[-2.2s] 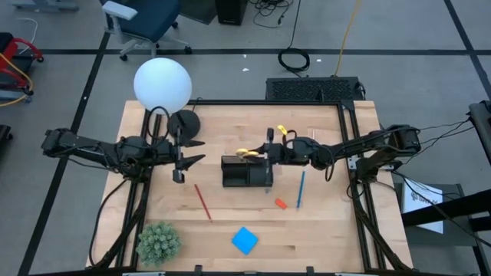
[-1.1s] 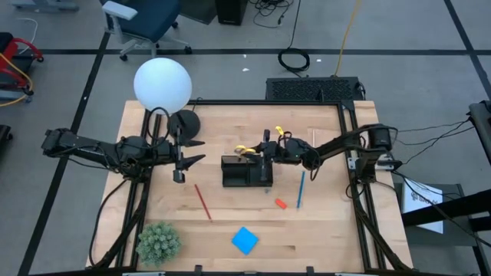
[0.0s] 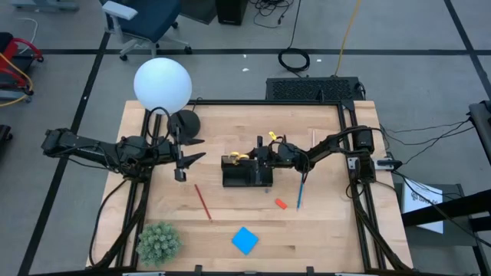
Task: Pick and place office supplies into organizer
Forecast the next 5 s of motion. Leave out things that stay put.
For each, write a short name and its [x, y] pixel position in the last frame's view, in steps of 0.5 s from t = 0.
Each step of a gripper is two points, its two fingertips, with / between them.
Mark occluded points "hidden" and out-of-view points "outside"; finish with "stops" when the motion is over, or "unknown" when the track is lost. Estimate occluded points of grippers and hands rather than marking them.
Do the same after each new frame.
robot's left gripper: [204, 141]/[206, 153] [204, 141]/[206, 153] [204, 141]/[206, 153] [205, 142]/[206, 153] [205, 144]/[206, 156] [205, 143]/[206, 155] [204, 140]/[205, 151] [203, 139]/[205, 151] [202, 137]/[204, 149] [201, 131]/[204, 143] [200, 129]/[204, 140]
robot's right gripper: [236, 159]/[236, 157] [236, 160]/[236, 154] [238, 156]/[239, 145] [242, 162]/[242, 150] [246, 184]/[245, 173] [263, 172]/[263, 161] [276, 152]/[280, 141] [285, 141]/[290, 132] [302, 133]/[310, 126] [315, 142]/[323, 139] [307, 146]/[315, 143]

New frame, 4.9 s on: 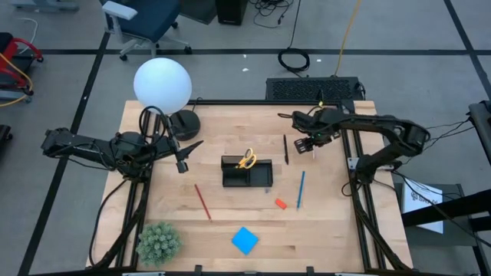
pale pink pen: [313, 144] [313, 144] [313, 144] [313, 144] [312, 147] [303, 149] [285, 150] [274, 151] stops
robot's right gripper: [310, 147]/[318, 143] [311, 150]/[319, 146] [310, 157]/[317, 154] [311, 157]/[313, 156] [311, 157]/[312, 156] [308, 149]/[309, 148] [297, 144]/[297, 144] [294, 143]/[294, 143] [288, 149]/[288, 148] [287, 157]/[287, 148] [281, 154]/[280, 145]

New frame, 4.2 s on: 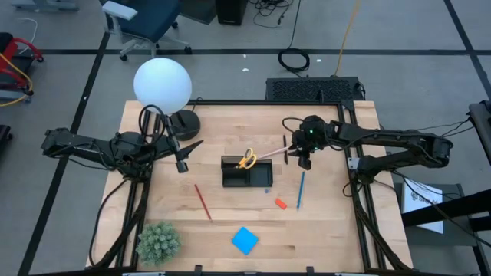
pale pink pen: [274, 152] [273, 152] [272, 153] [271, 153] [270, 154] [268, 155] [267, 155] [266, 152] [266, 143] [264, 134] [266, 132]
robot's right gripper: [287, 153]/[287, 149] [286, 156]/[285, 147] [279, 153]/[278, 144] [282, 150]/[281, 142] [280, 152]/[279, 145] [279, 157]/[278, 150] [279, 154]/[279, 153] [276, 151]/[276, 150] [273, 142]/[272, 141] [273, 138]/[273, 137] [273, 130]/[273, 129]

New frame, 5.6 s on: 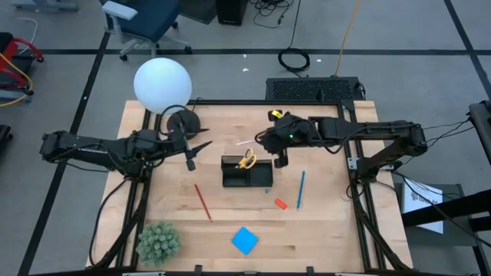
pale pink pen: [254, 141] [250, 151] [246, 161] [243, 169] [244, 168] [242, 167] [240, 167] [241, 165] [242, 165] [241, 165] [238, 164]
robot's left gripper: [209, 130]/[213, 141] [221, 146]/[221, 158] [227, 155]/[226, 167] [232, 159]/[230, 171] [234, 160]/[232, 172] [245, 167]/[241, 179] [246, 170]/[243, 182] [246, 174]/[245, 176] [246, 175]/[246, 176] [247, 175]/[246, 175] [248, 171]/[248, 171]
robot's right gripper: [258, 139]/[258, 138] [249, 146]/[248, 145] [243, 164]/[242, 163] [242, 168]/[241, 167] [242, 168]/[241, 167] [240, 166]/[240, 165] [235, 166]/[235, 164] [236, 168]/[235, 167] [236, 170]/[235, 166] [239, 167]/[237, 158] [251, 168]/[250, 158]

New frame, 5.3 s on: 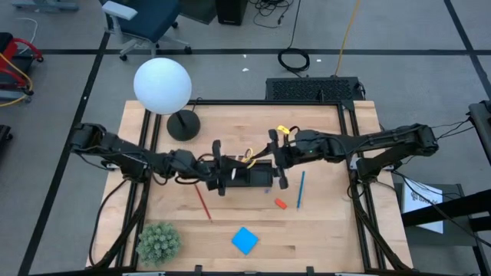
pale pink pen: [235, 165] [230, 164] [232, 162] [235, 164] [242, 167] stops
robot's right gripper: [253, 169]/[251, 158] [250, 153]/[250, 143] [251, 140]/[250, 133] [249, 143]/[247, 137] [243, 149]/[241, 143] [242, 151]/[241, 146] [239, 155]/[237, 149] [236, 157]/[235, 153] stops

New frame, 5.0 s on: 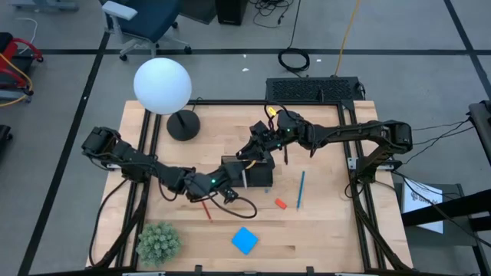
robot's left gripper: [250, 162]/[248, 164] [243, 160]/[242, 163] [227, 151]/[228, 156] [212, 138]/[215, 145] [217, 136]/[219, 144] [221, 135]/[223, 142] stops
robot's right gripper: [237, 156]/[236, 154] [240, 154]/[239, 152] [239, 154]/[239, 152] [240, 154]/[239, 152] [239, 161]/[238, 158] [239, 156]/[239, 154] [235, 152]/[235, 150] [235, 152]/[234, 148] [235, 152]/[234, 146] [239, 150]/[238, 143] [253, 143]/[253, 136]

